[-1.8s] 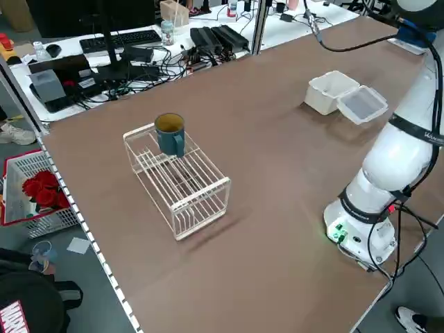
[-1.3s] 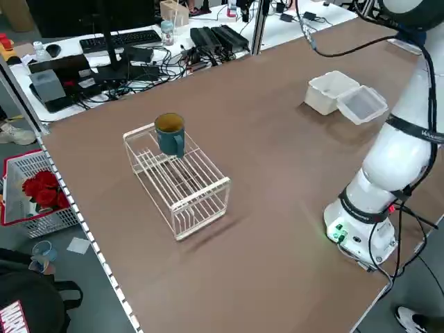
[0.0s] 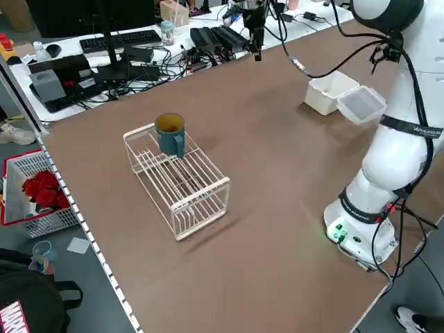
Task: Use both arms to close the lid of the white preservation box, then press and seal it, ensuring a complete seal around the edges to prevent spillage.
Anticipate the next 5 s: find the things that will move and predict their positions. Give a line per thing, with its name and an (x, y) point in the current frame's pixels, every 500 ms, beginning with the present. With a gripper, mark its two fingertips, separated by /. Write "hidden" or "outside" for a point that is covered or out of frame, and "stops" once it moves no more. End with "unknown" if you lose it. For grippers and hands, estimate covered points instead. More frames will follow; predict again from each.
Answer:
left gripper: (259, 61)/(257, 58) (262, 70)/(260, 68) (264, 76)/(262, 73) (267, 79)/(265, 76) stops
right gripper: (371, 74)/(373, 75) (371, 95)/(373, 96) (371, 106)/(373, 107) (370, 110)/(372, 111) (371, 113)/(374, 114) (373, 114)/(375, 115) (373, 114)/(376, 115) (373, 114)/(377, 115) (375, 111)/(379, 112) (376, 105)/(381, 107) (378, 99)/(383, 99)

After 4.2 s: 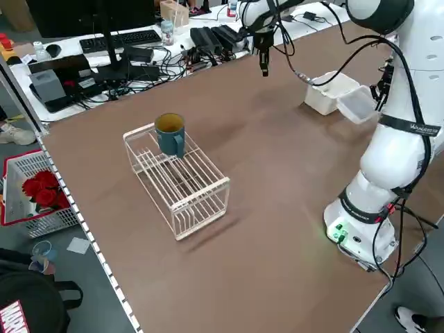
white box with hinged lid: (343, 97) (343, 96) (344, 94) (343, 92) (343, 91) (341, 89) (337, 89) (333, 89) stops
left gripper: (266, 76)/(264, 74) (267, 77)/(265, 74) (268, 77)/(266, 74) (268, 77)/(266, 74) (267, 75)/(265, 72) (266, 74)/(264, 71) (265, 74)/(263, 71) (264, 74)/(262, 71) (276, 78)/(273, 75) (288, 83)/(286, 80) (301, 88)/(299, 85)
right gripper: (375, 110)/(379, 111) (377, 103)/(381, 104) (379, 95)/(383, 96) (378, 85)/(382, 86) (374, 75)/(377, 76) (366, 66)/(370, 66) (353, 56)/(357, 57) (341, 46)/(344, 48) (340, 57)/(343, 58) (338, 67)/(340, 68) (332, 71)/(334, 72)

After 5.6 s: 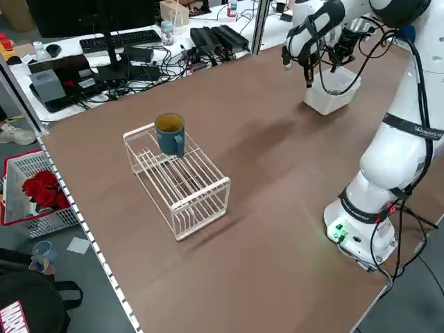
left gripper: (309, 87)/(308, 85) (313, 89)/(311, 86) (316, 91)/(315, 88) (316, 93)/(314, 90) (315, 94)/(314, 92) (315, 95)/(314, 92) (315, 95)/(314, 92) (315, 95)/(314, 92) (316, 95)/(314, 92) (316, 94)/(315, 92) (311, 85)/(310, 82)

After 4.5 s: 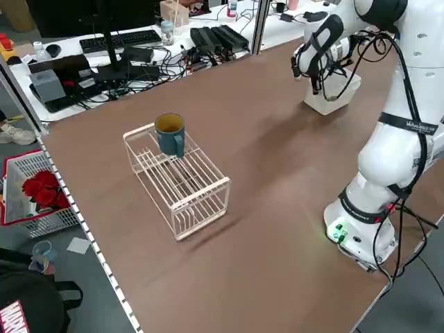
left gripper: (316, 94)/(315, 92) (311, 85)/(310, 82) (305, 75)/(305, 72) (326, 68)/(325, 65) (338, 67)/(336, 64) (343, 70)/(342, 67) stops
right gripper: (328, 75)/(330, 76) (331, 70)/(333, 70) (334, 65)/(336, 65) (347, 60)/(349, 60) (351, 62)/(353, 62) (351, 69)/(353, 69) stops

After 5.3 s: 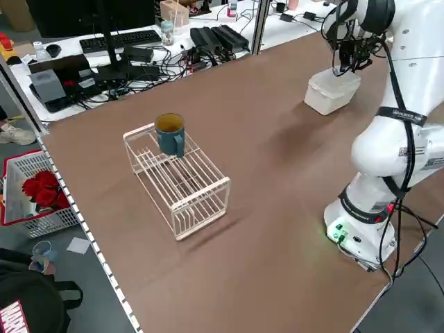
left gripper: (343, 72)/(342, 69) (343, 72)/(342, 69) (343, 72)/(341, 69) (341, 72)/(339, 69) (338, 71)/(336, 68) (331, 73)/(330, 70) (328, 76)/(327, 74) (328, 80)/(326, 77) stops
right gripper: (352, 71)/(354, 72) (351, 71)/(354, 72) (351, 71)/(353, 72) (350, 71)/(353, 72) (349, 70)/(352, 71) (349, 63)/(351, 63) (343, 61)/(346, 62) (334, 65)/(336, 66) (327, 68)/(329, 69) (323, 70)/(325, 70) (319, 72)/(322, 72)

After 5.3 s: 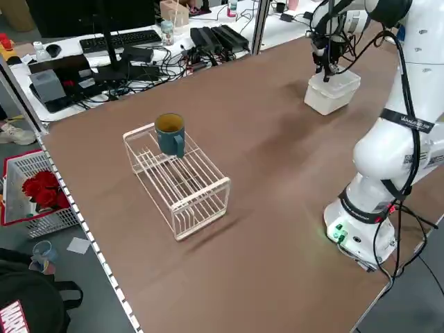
left gripper: (327, 82)/(325, 79) (327, 82)/(325, 79) (327, 82)/(325, 79) (327, 82)/(325, 79) (327, 82)/(325, 79) (326, 82)/(325, 79) (325, 80)/(323, 78) (317, 73)/(315, 70) (304, 62)/(302, 59) (291, 48)/(289, 45) (280, 32)/(278, 29)
right gripper: (316, 73)/(319, 73) (317, 73)/(320, 73) (317, 73)/(320, 73) (317, 73)/(320, 73) (317, 73)/(320, 73) (317, 73)/(320, 73) (318, 72)/(321, 72) (319, 69)/(322, 69) (321, 64)/(324, 65) (329, 47)/(333, 47) (343, 17)/(348, 17)

